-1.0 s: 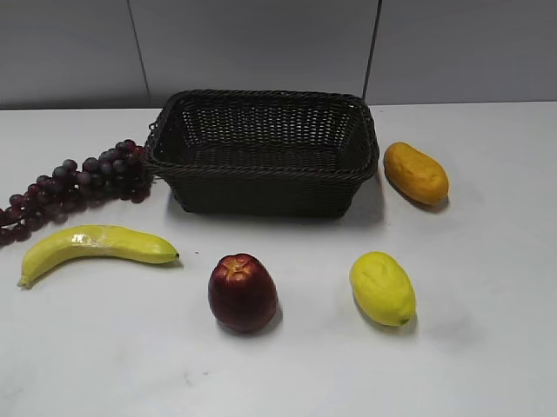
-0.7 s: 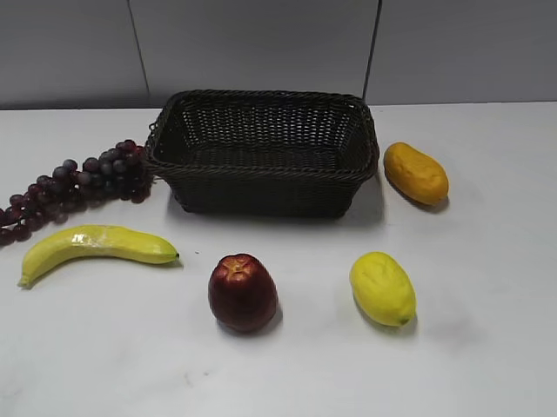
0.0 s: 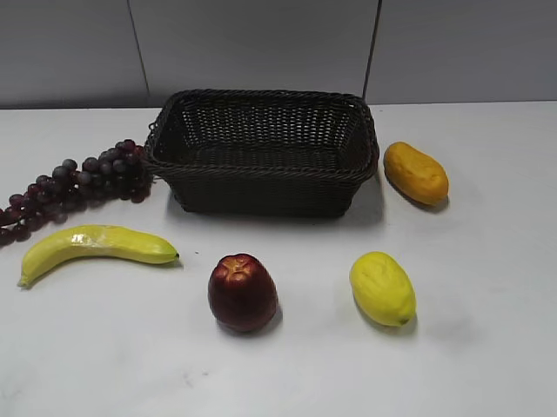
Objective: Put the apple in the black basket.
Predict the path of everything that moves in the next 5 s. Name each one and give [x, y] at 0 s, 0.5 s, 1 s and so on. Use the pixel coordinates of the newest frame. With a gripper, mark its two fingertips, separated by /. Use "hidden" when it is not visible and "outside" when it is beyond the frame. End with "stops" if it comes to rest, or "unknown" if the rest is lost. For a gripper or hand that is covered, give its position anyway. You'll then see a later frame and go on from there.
dark red apple: [243, 293] [243, 293] [243, 293] [243, 293] [243, 292] [218, 203] [250, 40] [277, 114] [265, 149] [261, 145] [260, 143]
robot's right gripper: outside [494, 147]/[550, 148] [249, 218]/[301, 200] [199, 285]/[251, 262] [212, 295]/[259, 272] [182, 242]/[228, 218] [219, 34]/[267, 20] [261, 109]/[297, 100] [248, 133]/[287, 125] [254, 64]/[296, 54] outside

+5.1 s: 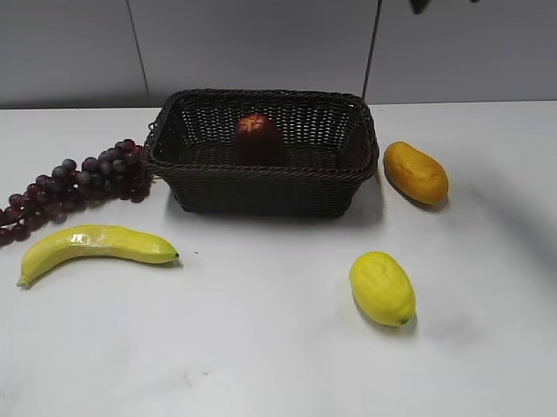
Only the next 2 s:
robot's right gripper: [412, 1]/outside outside outside outside outside

